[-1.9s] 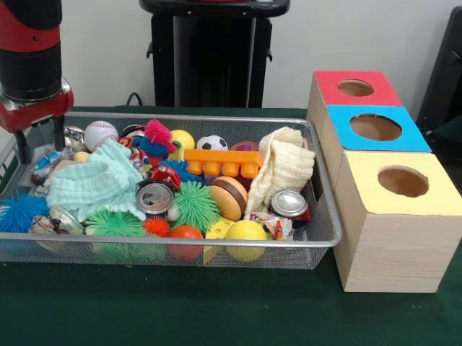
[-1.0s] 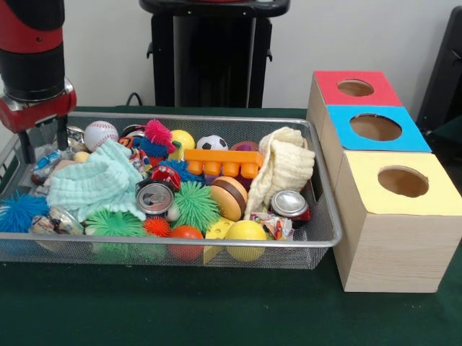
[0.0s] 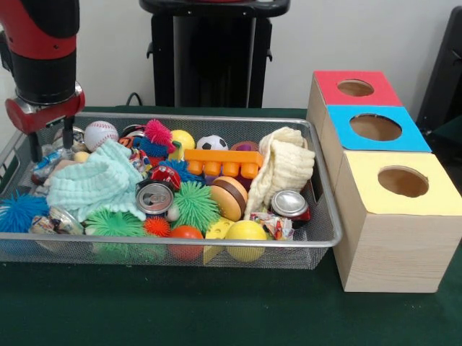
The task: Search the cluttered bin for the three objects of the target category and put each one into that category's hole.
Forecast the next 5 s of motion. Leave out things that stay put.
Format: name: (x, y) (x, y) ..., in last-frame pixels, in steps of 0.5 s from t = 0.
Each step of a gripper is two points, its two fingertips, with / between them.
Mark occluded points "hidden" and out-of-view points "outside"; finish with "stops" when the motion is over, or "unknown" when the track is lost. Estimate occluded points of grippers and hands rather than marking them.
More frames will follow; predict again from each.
gripper: (62, 152)/(41, 163) (57, 147)/(37, 159) (56, 150)/(36, 161) (55, 154)/(35, 165) (42, 153)/(21, 163) (35, 145)/(12, 155) (52, 144)/(29, 155) (76, 155)/(57, 168) (90, 162)/(72, 175) (92, 166)/(77, 179) (73, 165)/(57, 177)

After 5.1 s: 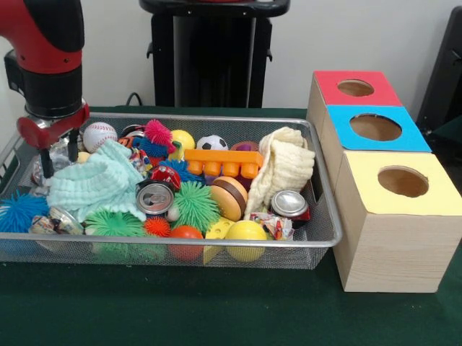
clear and blue plastic wrapper: (53, 164) (53, 164) (56, 162) (58, 161) (55, 169) (54, 170) (54, 170) (52, 173) (45, 179) (43, 177) (39, 177)
crushed silver and beige can: (69, 143) (69, 142) (70, 141) (72, 140) (69, 143) (68, 143) (68, 143) (70, 145) (72, 147) (66, 152) (64, 153)
gripper: (68, 165)/(51, 178) (55, 164)/(37, 176) (54, 162)/(36, 174) (55, 159)/(38, 172) (45, 162)/(37, 168) (39, 165)/(39, 165) (39, 165)/(39, 165) (46, 169)/(46, 169) (59, 170)/(58, 171) (79, 163)/(62, 176) (85, 164)/(69, 177)

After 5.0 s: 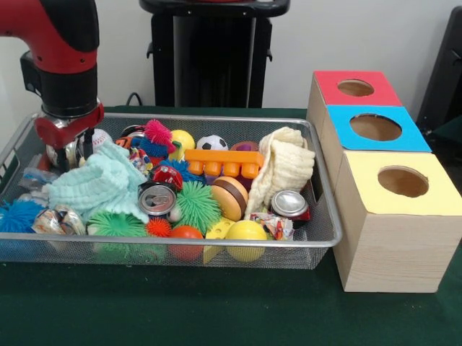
clear and blue plastic wrapper: (39, 177) (38, 180) (38, 180) (38, 180) (38, 180) (38, 180) (38, 180) (38, 180) (41, 180) (48, 177) (55, 174)
gripper: (85, 164)/(69, 177) (77, 160)/(61, 172) (50, 159)/(30, 170) (33, 177)/(11, 188) (40, 188)/(18, 200) (47, 173)/(28, 186) (38, 155)/(18, 169) (34, 155)/(13, 169) (40, 158)/(20, 172) (48, 166)/(30, 180) (52, 170)/(35, 185)

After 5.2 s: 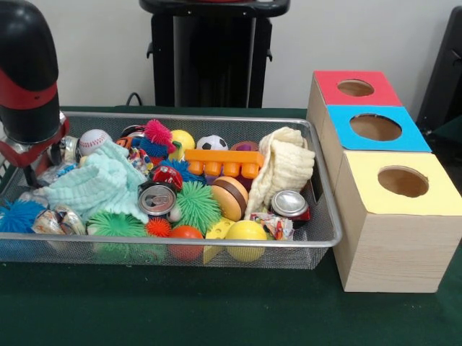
gripper: (52, 170)/(35, 185) (49, 170)/(31, 185) (41, 172)/(23, 187) (41, 179)/(23, 194) (42, 180)/(25, 196) (43, 180)/(26, 196) (44, 179)/(27, 195) (46, 178)/(29, 194) (50, 176)/(33, 192) (53, 174)/(36, 190) (55, 172)/(37, 189)

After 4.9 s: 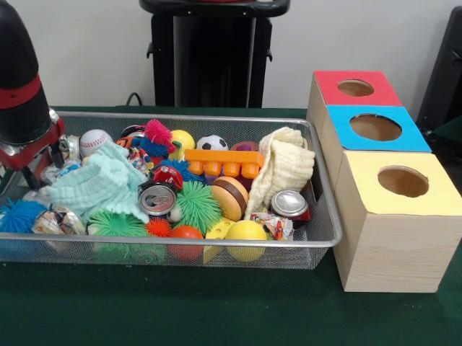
clear and blue plastic wrapper: (61, 171) (62, 171) (63, 171) (64, 171) (68, 166) (68, 166) (67, 167) (70, 168) (70, 169) (70, 167) (70, 164)
gripper: (55, 173)/(37, 189) (56, 171)/(39, 188) (57, 172)/(42, 185) (47, 175)/(43, 178) (54, 178)/(54, 178) (59, 171)/(59, 171) (74, 154)/(69, 160) (87, 148)/(72, 164) (86, 151)/(70, 166) (88, 146)/(72, 161) (92, 140)/(76, 155)

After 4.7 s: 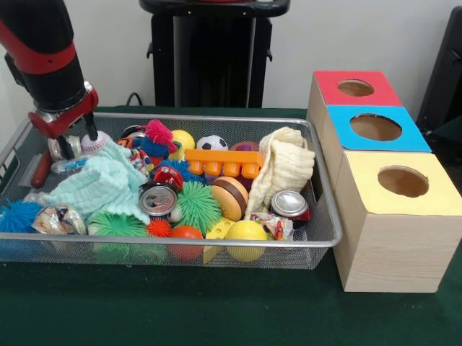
clear and blue plastic wrapper: (70, 165) (70, 163) (69, 165) (67, 168) (62, 170) (60, 175) stops
gripper: (89, 144)/(73, 159) (92, 140)/(75, 155) (95, 144)/(78, 158) (98, 149)/(80, 163) (100, 140)/(81, 154) (127, 131)/(108, 147) (154, 135)/(138, 150) (142, 132)/(127, 147) (100, 124)/(83, 140) (54, 138)/(33, 153) (31, 163)/(9, 178)

